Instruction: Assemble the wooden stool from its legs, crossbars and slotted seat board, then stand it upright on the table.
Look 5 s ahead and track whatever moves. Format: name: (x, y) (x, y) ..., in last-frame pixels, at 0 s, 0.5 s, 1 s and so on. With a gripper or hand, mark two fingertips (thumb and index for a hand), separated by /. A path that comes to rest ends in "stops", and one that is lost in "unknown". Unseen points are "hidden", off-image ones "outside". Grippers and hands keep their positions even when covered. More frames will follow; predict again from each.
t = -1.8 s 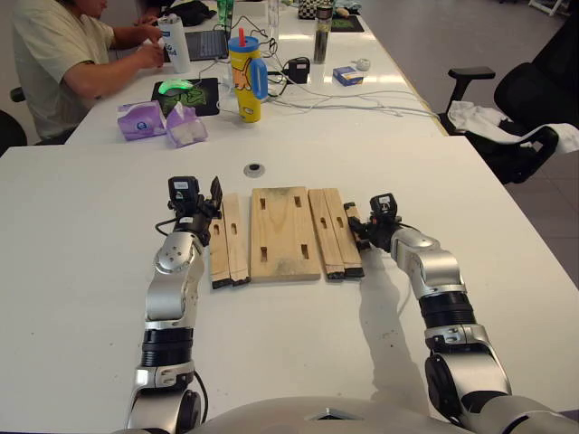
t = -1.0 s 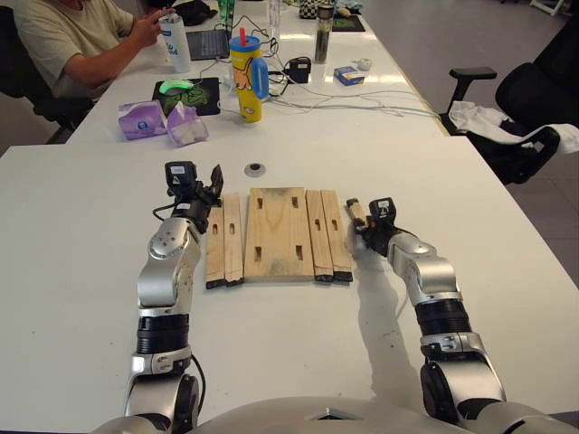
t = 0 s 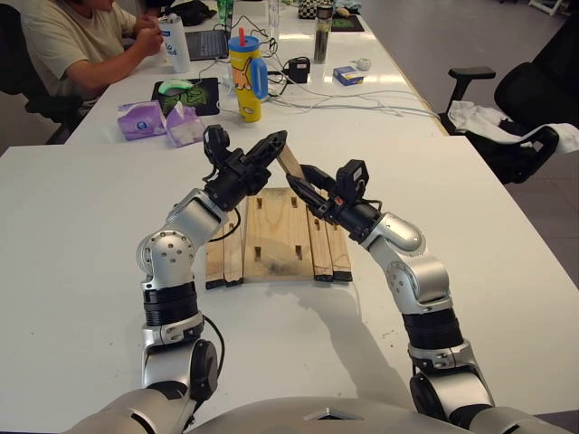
short wooden crossbar with black ends: (291, 165) (253, 184) (215, 203) (209, 212) (211, 215) (212, 214) (216, 214) (220, 213) (223, 211) (238, 214) (230, 217)
left gripper: (280, 133)/(287, 132) (234, 154)/(240, 155) (188, 175)/(193, 177) (181, 186)/(185, 188) (188, 184)/(192, 185) (204, 184)/(210, 184) (212, 187)/(218, 187) (200, 149)/(218, 149) (185, 101)/(217, 101) (190, 151)/(223, 151) (175, 182)/(205, 181)
right gripper: (287, 175)/(301, 165) (300, 183)/(317, 174) (314, 191)/(332, 183) (309, 191)/(327, 184) (305, 194)/(322, 185) (302, 196)/(319, 187) (300, 198)/(317, 189) (298, 200)/(315, 191) (297, 202)/(314, 193) stops

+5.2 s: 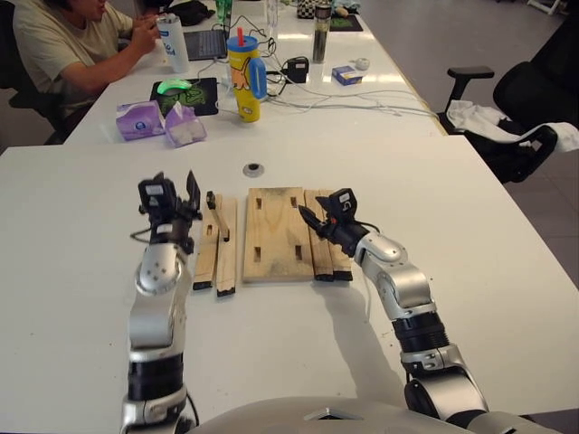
short wooden crossbar with black ends: (218, 217) (219, 217) (220, 217) (218, 217) (225, 211) (215, 137) (230, 143) (244, 149) (269, 147) (303, 163) (292, 173)
long slotted wooden leg: (227, 245) (228, 245) (229, 245) (224, 245) (228, 239) (238, 170) (261, 177) (285, 183) (313, 180) (348, 183) (337, 185)
left gripper: (160, 172)/(191, 170) (185, 213)/(217, 212) (210, 254)/(242, 255) (208, 259)/(234, 260) (215, 250)/(233, 251) (222, 185)/(242, 189) (240, 196)/(257, 203) (258, 207)/(272, 216) (264, 217)/(277, 229) (253, 242)/(272, 268) (268, 238)/(280, 277)
right gripper: (298, 205)/(315, 197) (300, 209)/(318, 201) (303, 213)/(320, 204) (300, 212)/(318, 203) (312, 193)/(331, 187) (308, 175)/(308, 170) (313, 162)/(311, 162) (317, 150)/(313, 154) (334, 139)/(329, 145) (361, 150)/(357, 150) (344, 158)/(343, 151)
human hand on the left: (154, 21)/(158, 29) (156, 20)/(161, 29) (158, 20)/(163, 30) (158, 20)/(163, 30) (158, 20)/(163, 30) (157, 19)/(162, 29) (155, 19)/(161, 28) (154, 20)/(161, 27) (154, 20)/(161, 24) (155, 20)/(164, 16) (151, 21)/(159, 16)

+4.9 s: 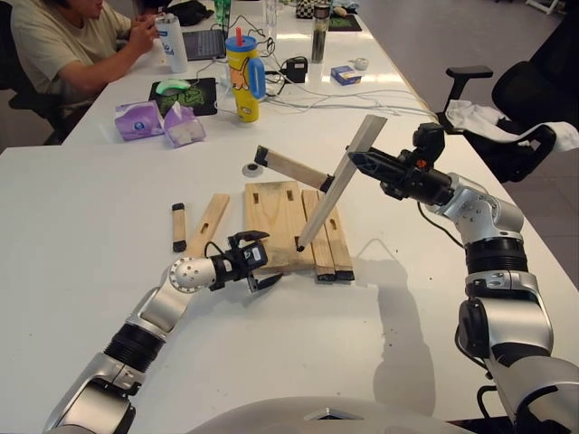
short wooden crossbar with black ends: (294, 169) (282, 189) (272, 192) (268, 193) (265, 193) (262, 201) (265, 223) (270, 224) (271, 225) stops
long slotted wooden leg: (339, 183) (326, 195) (317, 193) (315, 193) (310, 194) (307, 199) (309, 220) (314, 223) (316, 223) stops
left gripper: (270, 235)/(283, 274) (263, 248)/(265, 290) (258, 250)/(254, 292) (257, 250)/(253, 292) (257, 250)/(253, 292) (257, 250)/(255, 292) (258, 251)/(263, 292) (261, 251)/(272, 290) (262, 251)/(278, 288) (263, 251)/(284, 287) (267, 250)/(289, 286)
right gripper: (348, 155)/(346, 148) (328, 172)/(328, 163) (316, 173)/(316, 162) (314, 172)/(313, 161) (308, 174)/(308, 162) (303, 186)/(306, 170) (307, 224)/(317, 197) (313, 244)/(320, 217) (311, 250)/(325, 234) (310, 257)/(330, 251) (314, 256)/(334, 252)
human hand on the left: (151, 21)/(159, 16) (152, 22)/(160, 17) (147, 25)/(154, 23) (148, 25)/(155, 23) (149, 25)/(156, 23) (150, 28)/(157, 26) (154, 35)/(160, 39) (164, 39)/(169, 43) (164, 39)/(170, 43) stops
human hand on the right: (153, 18)/(159, 22) (154, 19)/(160, 23) (149, 22)/(156, 25) (149, 22)/(156, 25) (150, 22)/(157, 25) (152, 24)/(158, 27) (156, 31)/(162, 33) (165, 34)/(171, 38) stops

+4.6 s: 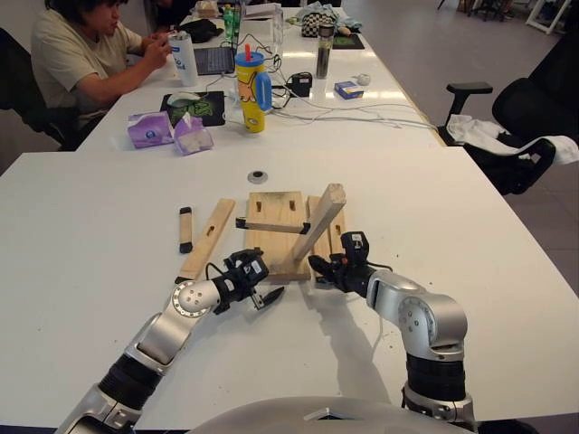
long slotted wooden leg: (318, 224) (319, 224) (320, 224) (322, 221) (320, 215) stops
long slotted wooden leg: (320, 239) (323, 239) (325, 239) (331, 218) (355, 181) (368, 103) (322, 101) (291, 203) (280, 241) (282, 248) (252, 241)
left gripper: (263, 251)/(285, 287) (268, 250)/(290, 285) (272, 249)/(294, 284) (278, 245)/(301, 277) (266, 243)/(292, 274) (252, 269)/(275, 306) (262, 235)/(274, 273) (269, 200)/(272, 218) (274, 197)/(273, 213) (267, 207)/(266, 217) (237, 210)/(239, 220)
right gripper: (309, 258)/(331, 254) (315, 255)/(334, 251) (320, 253)/(338, 248) (326, 236)/(343, 231) (347, 201)/(366, 199) (358, 146)/(380, 146) (341, 169)/(360, 156) (323, 259)/(332, 238) (316, 289)/(320, 264) (322, 289)/(322, 266) (309, 274)/(310, 259)
human hand on the left: (165, 39)/(171, 42) (165, 38)/(172, 38) (166, 38)/(173, 34) (166, 38)/(174, 33) (156, 33)/(163, 28) (155, 23)/(163, 18) stops
human hand on the right: (166, 35)/(172, 39) (166, 35)/(173, 39) (167, 35)/(174, 39) (167, 35)/(174, 39) (157, 29)/(164, 33) (157, 20)/(163, 24) stops

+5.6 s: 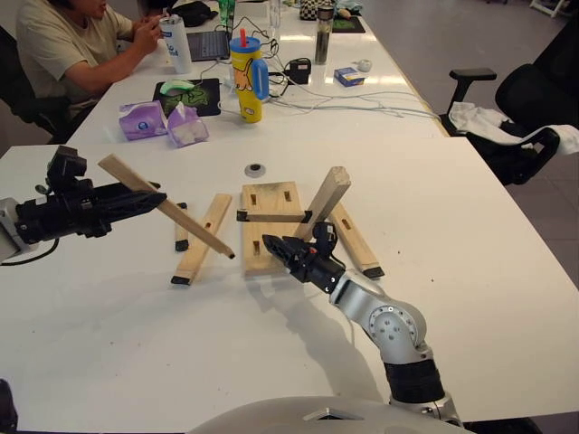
slotted wooden seat board: (274, 226) (280, 223) (279, 224) (281, 225) (284, 226) (288, 227) (288, 227) (289, 226) (289, 224) (263, 217) (245, 214)
short wooden crossbar with black ends: (274, 216) (292, 212) (291, 212) (292, 212) (295, 213) (299, 213) (300, 214) (299, 214) (298, 213) (276, 201) (261, 195)
long slotted wooden leg: (320, 209) (333, 203) (333, 203) (335, 204) (338, 205) (341, 206) (343, 206) (342, 204) (341, 204) (312, 187) (293, 176)
long slotted wooden leg: (167, 206) (199, 201) (223, 216) (235, 215) (248, 216) (257, 217) (258, 216) (258, 214) (255, 212) (237, 207) (225, 206)
left gripper: (160, 185)/(167, 196) (192, 181)/(200, 193) (217, 197)/(224, 210) (235, 197)/(242, 216) (253, 200)/(258, 221) (266, 201)/(270, 222) (269, 201)/(275, 220) (267, 199)/(273, 219) (262, 206)/(268, 224) (237, 210)/(250, 224) (221, 211)/(239, 224)
right gripper: (262, 236)/(282, 236) (282, 247)/(303, 241) (270, 264)/(289, 251) (269, 264)/(288, 251) (272, 249)/(289, 237) (278, 224)/(292, 213) (279, 193)/(283, 190) (286, 218)/(289, 215) (292, 244)/(296, 242) (287, 247)/(291, 245) (284, 249)/(288, 246)
human hand on the left: (157, 20)/(166, 15) (157, 20)/(165, 15) (153, 22)/(160, 16) (155, 23)/(162, 18) (159, 29)/(167, 24) (166, 36)/(173, 32) (166, 38)/(173, 34) (163, 38)/(169, 34) (159, 36)/(165, 31) (153, 34)/(160, 30) (150, 31)/(157, 27)
human hand on the right: (158, 17)/(165, 21) (158, 17)/(165, 21) (155, 18)/(161, 22) (156, 20)/(163, 24) (161, 26)/(167, 30) (166, 33)/(173, 37) (167, 34)/(174, 38) (165, 34)/(171, 38) (160, 31)/(167, 35) (155, 30)/(161, 33) (152, 27)/(158, 31)

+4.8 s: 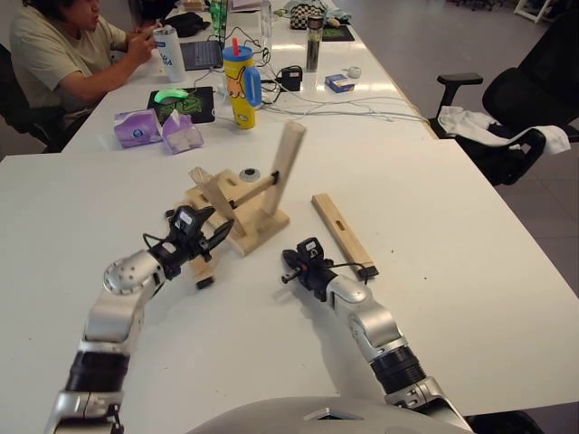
slotted wooden seat board: (237, 211) (257, 218) (278, 226) (289, 229) (290, 229) (284, 230) (289, 228) (289, 218) (289, 216) (288, 216) (281, 215)
short wooden crossbar with black ends: (254, 190) (272, 203) (290, 216) (301, 223) (302, 224) (296, 224) (298, 222) (293, 210) (292, 207) (290, 207) (279, 206)
short wooden crossbar with black ends: (179, 232) (169, 239) (159, 245) (155, 248) stops
long slotted wooden leg: (283, 170) (308, 186) (334, 202) (347, 210) (348, 211) (341, 212) (345, 212) (338, 202) (337, 200) (334, 200) (322, 201)
long slotted wooden leg: (220, 203) (233, 210) (246, 218) (254, 223) (255, 223) (250, 224) (252, 221) (248, 205) (247, 202) (244, 201) (234, 198)
left gripper: (214, 209)/(234, 220) (232, 215)/(246, 229) (249, 220)/(257, 239) (244, 205)/(256, 235) (209, 137)/(230, 171) (259, 123)/(294, 151) (133, 134)/(183, 136) (164, 165)/(208, 167) (166, 168)/(201, 170) (170, 167)/(196, 171) (198, 176)/(222, 187)
right gripper: (283, 252)/(287, 250) (285, 244)/(289, 241) (287, 235)/(291, 232) (290, 252)/(293, 249) (290, 250)/(294, 247) (283, 250)/(288, 248) (280, 264)/(283, 261) (274, 255)/(276, 252) (333, 217)/(337, 214) (379, 189)/(383, 186) (319, 217)/(324, 212)
human hand on the left: (149, 33)/(156, 29) (151, 29)/(158, 24) (153, 24)/(161, 18) (158, 20)/(166, 15) (161, 23)/(168, 18) (153, 31)/(160, 27) (156, 22)/(163, 17) stops
human hand on the right: (151, 29)/(157, 33) (153, 24)/(159, 28) (155, 20)/(161, 24) (159, 17)/(166, 21) (162, 20)/(168, 24) (154, 27)/(161, 31) (157, 19)/(164, 23) stops

